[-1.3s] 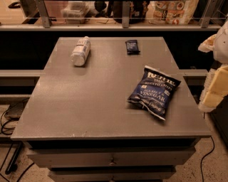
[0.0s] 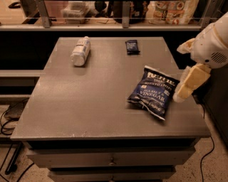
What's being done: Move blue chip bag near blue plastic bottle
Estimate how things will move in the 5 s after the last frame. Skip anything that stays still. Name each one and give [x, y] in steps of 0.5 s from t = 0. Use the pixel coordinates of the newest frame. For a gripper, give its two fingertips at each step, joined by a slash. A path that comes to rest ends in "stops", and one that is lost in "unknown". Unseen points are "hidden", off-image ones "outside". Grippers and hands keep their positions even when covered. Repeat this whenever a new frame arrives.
blue chip bag: [154, 92] [154, 92] [154, 92] [154, 92] [150, 92] [147, 86] [137, 76] [125, 64] [114, 55] [103, 52] [92, 52]
robot gripper: [177, 100]/[178, 50] [169, 103]/[171, 56] [160, 106]/[165, 62] [153, 110]/[158, 72] [147, 103]/[151, 82] [143, 91]/[146, 80] [135, 78]/[136, 72] [123, 64]/[124, 60] [113, 54]/[113, 51] [102, 53]/[103, 49] [91, 51]/[92, 48]

